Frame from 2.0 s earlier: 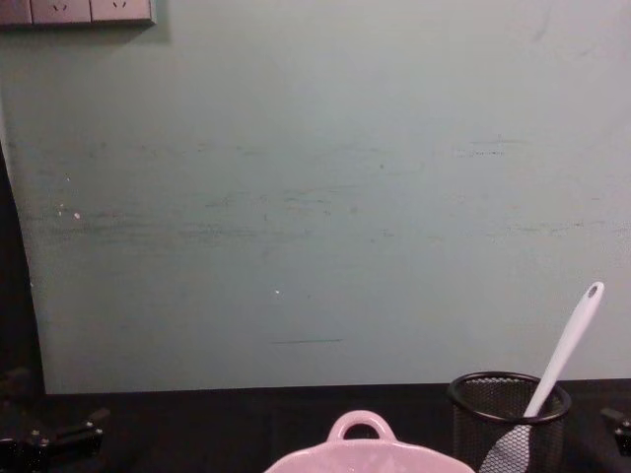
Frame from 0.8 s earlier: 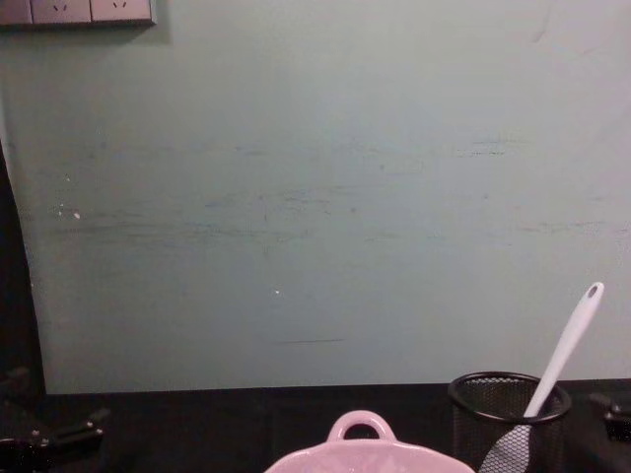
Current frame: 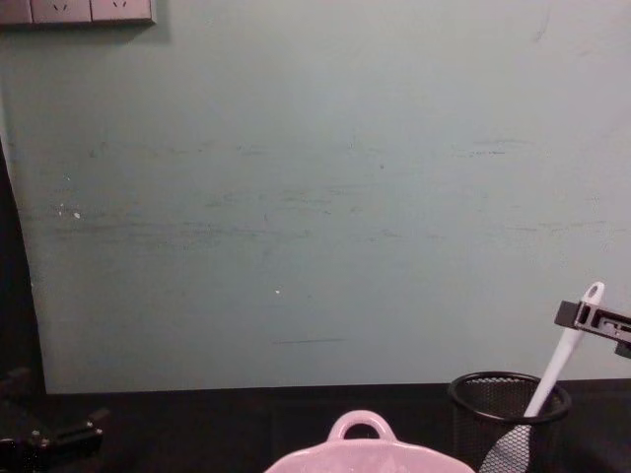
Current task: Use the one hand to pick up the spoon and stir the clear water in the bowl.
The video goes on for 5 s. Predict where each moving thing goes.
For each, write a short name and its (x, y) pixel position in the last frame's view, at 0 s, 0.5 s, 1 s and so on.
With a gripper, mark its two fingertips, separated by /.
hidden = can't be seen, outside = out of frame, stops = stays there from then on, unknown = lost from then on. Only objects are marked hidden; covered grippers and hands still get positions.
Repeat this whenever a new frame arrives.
white spatula spoon: (540, 395) (540, 395) (540, 395) (540, 395) (541, 396) (547, 368) (548, 301) (547, 227) (456, 209) (381, 345) (404, 422)
robot's right gripper: (563, 313)/(623, 341) (549, 309)/(606, 344) (543, 308)/(602, 342) (553, 313)/(591, 335) (569, 322)/(581, 329) (574, 292)/(582, 295) (575, 192)/(584, 191) (551, 127)/(560, 125) (458, 98)/(466, 97) (376, 239)/(384, 236) (391, 333)/(398, 327)

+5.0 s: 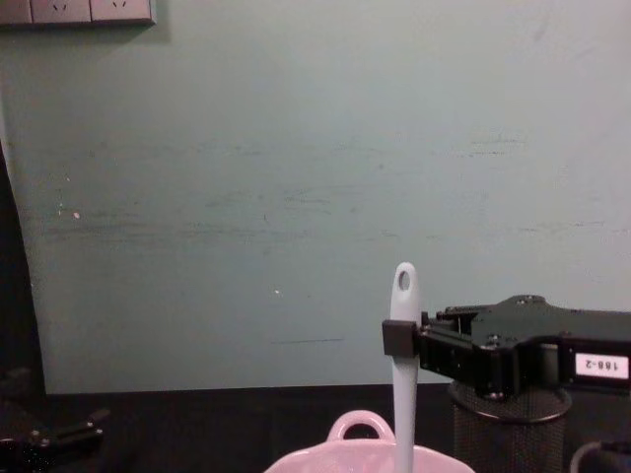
white spatula spoon: (404, 422) (368, 415) (333, 409) (346, 410) (392, 415) (382, 437) (336, 430) (354, 411) (403, 407) (374, 447) (340, 438)
robot's right gripper: (391, 333)/(398, 327) (341, 350)/(349, 344) (301, 332)/(310, 327) (340, 312)/(350, 307) (404, 327)/(413, 321) (391, 353)/(400, 347) (319, 347)/(329, 341) (340, 322)/(350, 316) (403, 325)/(412, 319) (371, 374)/(381, 368) (310, 352)/(321, 346)

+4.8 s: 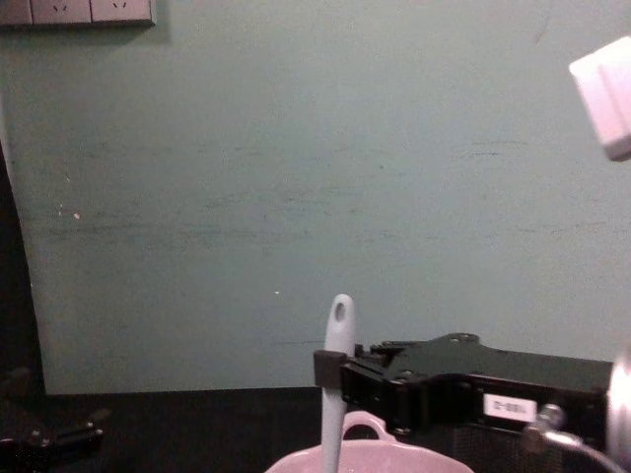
white spatula spoon: (330, 453) (354, 415) (409, 404) (379, 416) (328, 433) (360, 416) (392, 399) (407, 406) (341, 424) (337, 404) (378, 396)
robot's right gripper: (325, 367)/(335, 361) (329, 329)/(339, 324) (395, 314)/(404, 309) (392, 332)/(401, 327) (317, 335)/(327, 331) (314, 315)/(324, 311) (376, 296)/(386, 292) (404, 314)/(413, 310) (325, 327)/(335, 323) (311, 323)/(321, 319) (367, 305)/(377, 300)

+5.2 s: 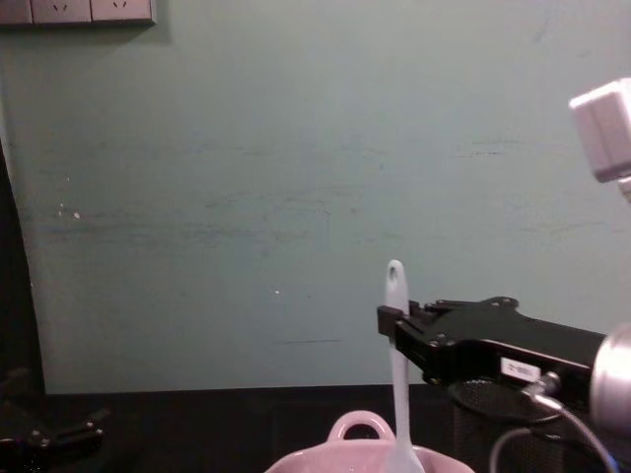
white spatula spoon: (401, 398) (372, 441) (316, 430) (338, 400) (400, 400) (387, 439) (398, 411) (420, 365) (441, 319) (504, 268) (542, 285)
robot's right gripper: (386, 317)/(396, 312) (371, 356)/(381, 350) (298, 344)/(309, 339) (320, 318)/(331, 313) (388, 311)/(399, 305) (374, 360)/(385, 354) (333, 345)/(344, 340) (378, 292)/(388, 290) (444, 220)/(454, 222) (547, 149)/(558, 154) (588, 188)/(598, 193)

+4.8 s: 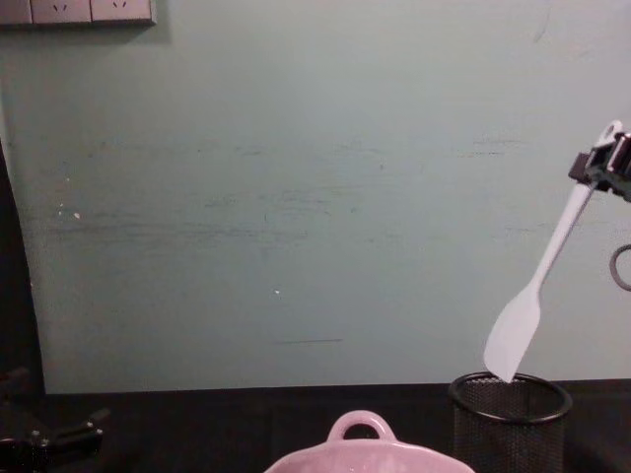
white spatula spoon: (545, 262) (537, 318) (533, 365) (534, 388) (532, 391) stops
robot's right gripper: (584, 169)/(594, 175) (578, 222)/(588, 227) (565, 286)/(574, 291) (562, 306)/(572, 311) (560, 310)/(570, 315) (544, 300)/(580, 321) (539, 289)/(608, 326) (560, 280)/outside (624, 300)/outside outside outside

